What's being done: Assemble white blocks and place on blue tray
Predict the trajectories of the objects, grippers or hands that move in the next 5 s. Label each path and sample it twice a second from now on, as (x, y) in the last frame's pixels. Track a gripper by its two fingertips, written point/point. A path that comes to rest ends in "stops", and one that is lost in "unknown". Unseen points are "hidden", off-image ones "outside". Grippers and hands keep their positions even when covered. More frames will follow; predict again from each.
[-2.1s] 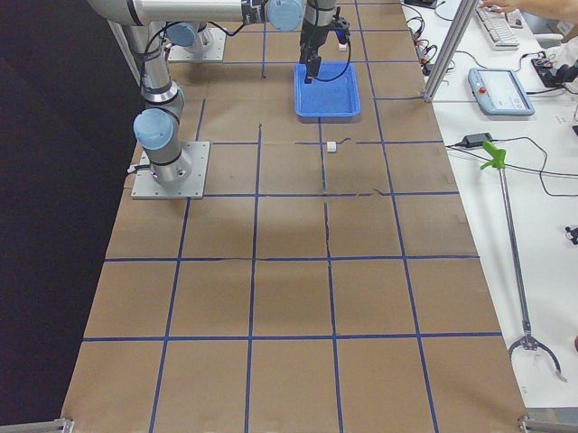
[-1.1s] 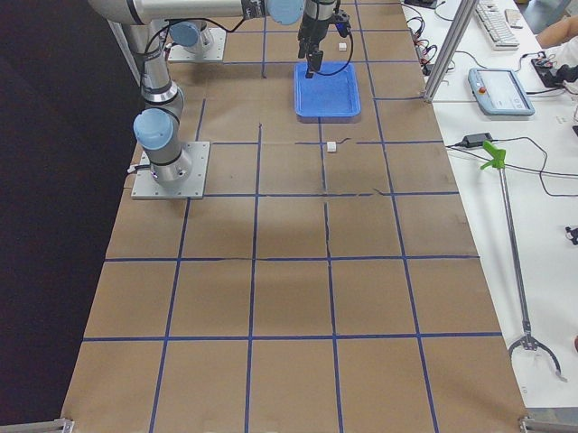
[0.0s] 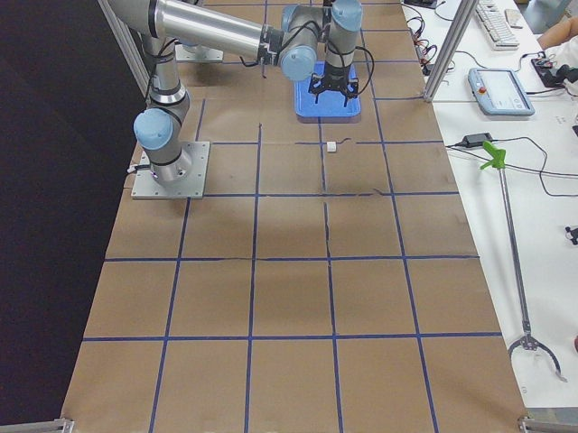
white block: hidden hidden (342, 46) (342, 46) (341, 46) (337, 51) (330, 67) (323, 82) hidden hidden hidden
robot's left gripper: (343, 15)/(330, 22) (352, 38)/(335, 41) (349, 48)/(332, 49) (347, 50)/(333, 50) (345, 47)/(338, 47) (337, 62)/(329, 63) (329, 83)/(321, 83) (326, 86)/(318, 86) (328, 85)/(316, 85) (331, 63)/(310, 63) (320, 32)/(299, 31)
robot's right gripper: (318, 102)/(344, 106) (327, 121)/(352, 122) (319, 134)/(342, 133) (315, 143)/(337, 142) (317, 149)/(340, 148) (317, 148)/(339, 147) (321, 145)/(338, 144) (326, 145)/(335, 144) (328, 141)/(337, 141) (326, 122)/(335, 122) (327, 99)/(336, 99)

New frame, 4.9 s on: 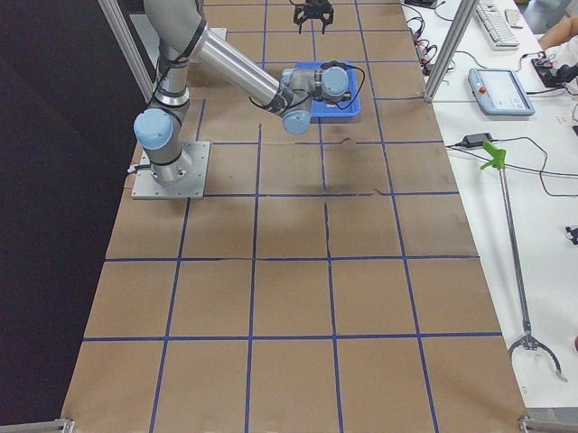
robot's left gripper: (322, 35)/(301, 35) (312, 11)/(291, 13) outside outside outside outside stops
robot's right gripper: (327, 101)/(336, 101) (329, 88)/(337, 89) (324, 87)/(332, 88) (321, 90)/(329, 91) (320, 90)/(328, 90) (318, 88)/(326, 88) stops

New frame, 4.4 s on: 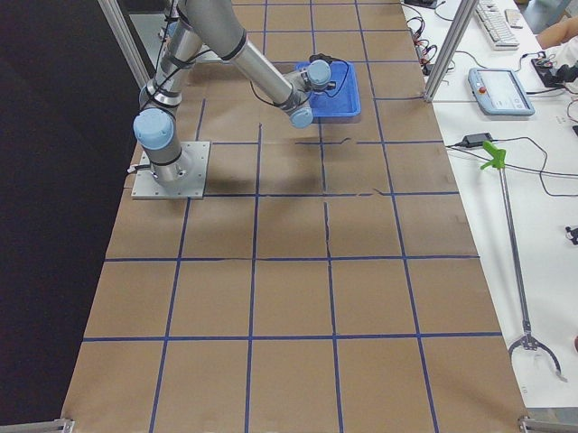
robot's right gripper: (315, 88)/(323, 89) (316, 88)/(324, 88) (316, 88)/(324, 88) (316, 87)/(325, 88) (314, 86)/(328, 87) (317, 79)/(337, 83) (316, 79)/(335, 89) (312, 84)/(327, 100) (312, 71)/(318, 90) (307, 57)/(308, 76) (305, 57)/(306, 75)

